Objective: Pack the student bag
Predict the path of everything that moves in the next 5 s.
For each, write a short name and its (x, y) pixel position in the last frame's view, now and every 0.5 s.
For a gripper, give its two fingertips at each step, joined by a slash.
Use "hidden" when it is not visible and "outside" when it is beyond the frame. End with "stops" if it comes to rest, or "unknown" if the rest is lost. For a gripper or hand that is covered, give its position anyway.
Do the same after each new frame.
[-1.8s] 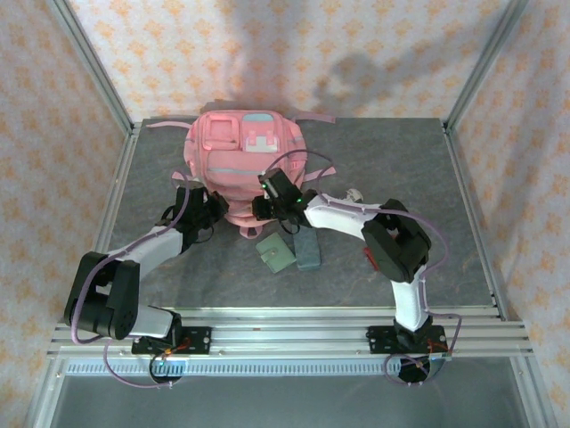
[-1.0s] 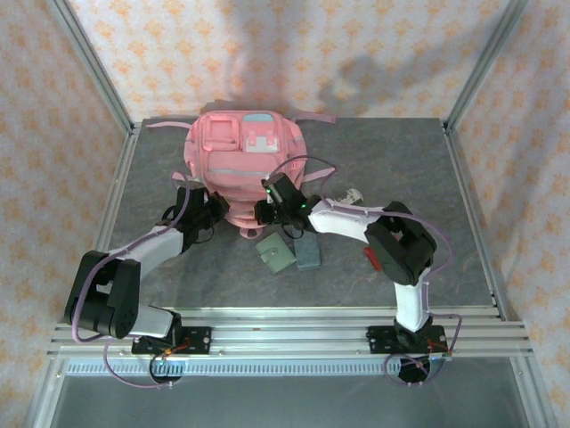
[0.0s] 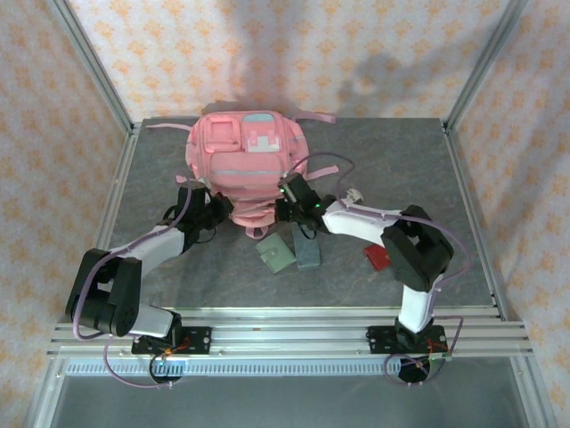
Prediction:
pink backpack: (248, 166) (252, 162) (252, 164) (252, 165) (252, 165) (252, 165) (254, 165) (256, 166) (256, 167) (258, 167) (261, 168)
robot's left gripper: (231, 204)/(231, 203) (237, 194)/(237, 194) (235, 200)/(235, 200) (233, 200)/(233, 200) (233, 200)/(233, 200) (234, 200)/(234, 200) (237, 201)/(237, 201) (241, 201)/(241, 201) stops
robot's right gripper: (281, 207)/(281, 207) (280, 225)/(280, 225) (273, 199)/(286, 198) (271, 208)/(274, 207) (265, 211)/(270, 210) (268, 207)/(268, 207) (280, 207)/(280, 207) (279, 208)/(279, 208) (268, 211)/(268, 211) (285, 208)/(285, 208) (280, 209)/(280, 209)

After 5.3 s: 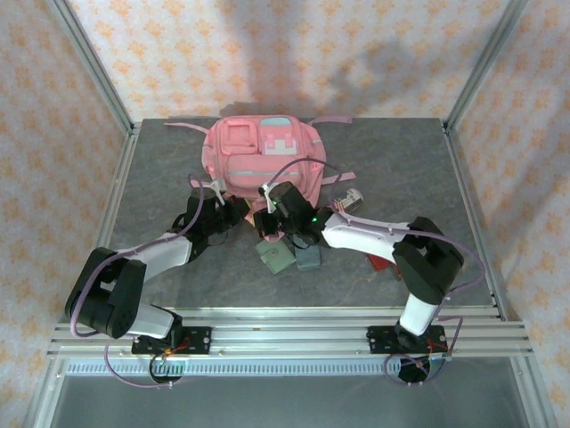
robot's left gripper: (249, 204)/(249, 204) (240, 204)/(240, 203) (229, 197)/(229, 197) (205, 188)/(221, 177) (235, 227)/(253, 214) (251, 213)/(251, 213) (237, 205)/(237, 205) (244, 197)/(244, 197) (230, 176)/(230, 176) (210, 178)/(223, 169) (258, 194)/(272, 188)
robot's right gripper: (255, 218)/(255, 218) (307, 207)/(307, 207) (308, 203)/(308, 203) (266, 221)/(266, 221) (265, 221)/(265, 221) (265, 222)/(265, 222) (305, 200)/(305, 200) (316, 199)/(316, 199) (288, 210)/(288, 210) (281, 207)/(294, 207) (326, 195)/(330, 197)

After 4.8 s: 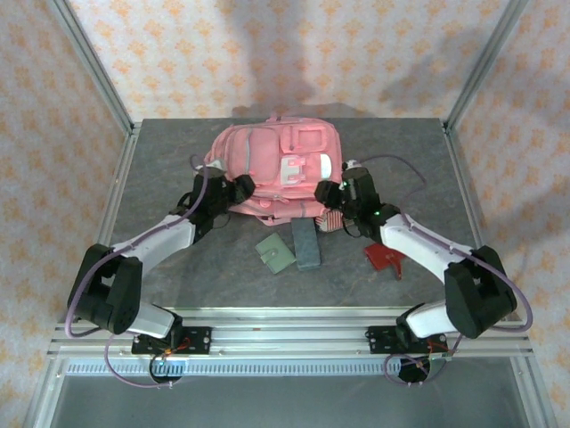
robot's left gripper: (236, 188)/(249, 181) (273, 201)/(289, 196) (271, 199)/(282, 196) (268, 199)/(277, 196) (263, 193)/(276, 188) (269, 198)/(278, 195) (269, 197)/(269, 197) (262, 196)/(263, 196) (259, 197)/(270, 195) (269, 194)/(270, 194) (269, 194)/(269, 194)
robot's right gripper: (319, 188)/(329, 191) (318, 206)/(319, 206) (312, 207)/(313, 207) (311, 207)/(312, 207) (311, 207)/(312, 208) (311, 207)/(312, 208) (311, 207)/(312, 208) (311, 208)/(312, 208) (311, 208)/(312, 208) (311, 208)/(312, 208) (306, 206)/(312, 208)

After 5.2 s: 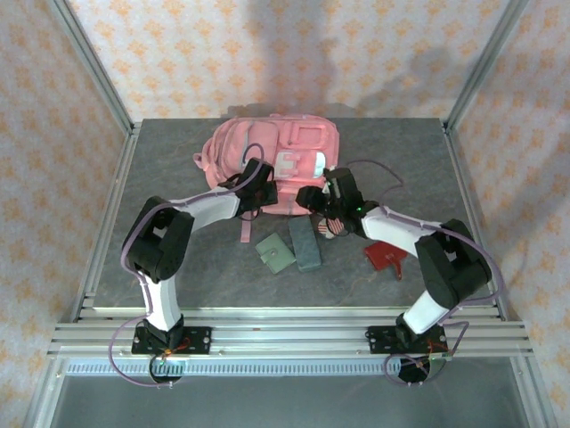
pink backpack: (273, 164) (276, 167) (273, 165) (271, 164) (269, 162) (272, 165) (272, 164) (272, 165) (251, 172) (245, 172) (245, 171)
robot's left gripper: (269, 193)/(269, 193) (284, 195)/(284, 195) (279, 193)/(279, 193) (233, 193)/(233, 193) (251, 199)/(251, 199) (266, 197)/(266, 197) (265, 195)/(265, 195) (228, 192)/(228, 192) (224, 204)/(224, 204) (249, 204)/(249, 204) (252, 203)/(252, 203)
robot's right gripper: (299, 196)/(309, 201) (291, 184)/(300, 194) (293, 186)/(293, 186) (296, 187)/(296, 187) (305, 165)/(308, 169) (296, 179)/(303, 188) (284, 183)/(286, 187) (287, 188)/(287, 189) (277, 183)/(278, 184) (286, 162)/(290, 169) (273, 179)/(275, 181)

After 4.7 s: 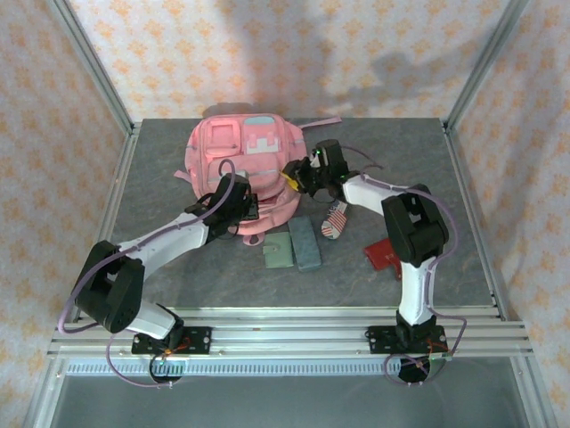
robot's left gripper: (252, 203)/(252, 203) (249, 202)/(249, 202) (206, 207)/(206, 207) (249, 209)/(249, 209) (251, 212)/(251, 212) (220, 213)/(220, 213) (242, 224)/(242, 224) (254, 224)/(254, 224) (215, 209)/(215, 209) (206, 209)/(222, 203) (230, 205)/(253, 204)
robot's right gripper: (282, 173)/(287, 180) (274, 181)/(274, 181) (278, 180)/(278, 180) (288, 144)/(292, 151) (270, 179)/(270, 179) (278, 174)/(278, 174) (288, 145)/(288, 145) (273, 181)/(274, 184) (276, 180)/(276, 181) (281, 172)/(281, 174) (274, 162)/(276, 170)

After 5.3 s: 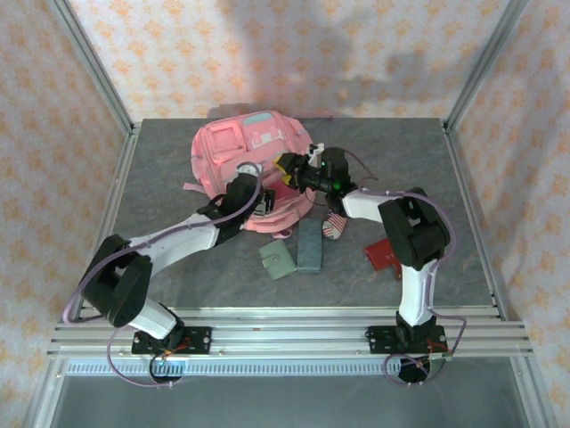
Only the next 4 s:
blue-grey pencil case: (309, 245) (309, 245) (309, 245) (309, 245) (309, 245) (309, 245) (309, 240) (299, 208) (280, 182)
robot's left gripper: (242, 186)/(267, 190) (254, 176)/(254, 176) (248, 159)/(248, 159) (248, 159)/(248, 159) (249, 159)/(250, 159) (250, 159)/(250, 159) (250, 159)/(250, 159) (250, 158)/(250, 158) (246, 154)/(246, 154)
robot's right gripper: (273, 162)/(276, 170) (278, 164)/(280, 171) (286, 192)/(291, 199) (290, 176)/(308, 189) (300, 231)/(330, 238) (299, 257)/(328, 261) (306, 257)/(321, 258) (301, 226)/(317, 225) (271, 191)/(286, 187)

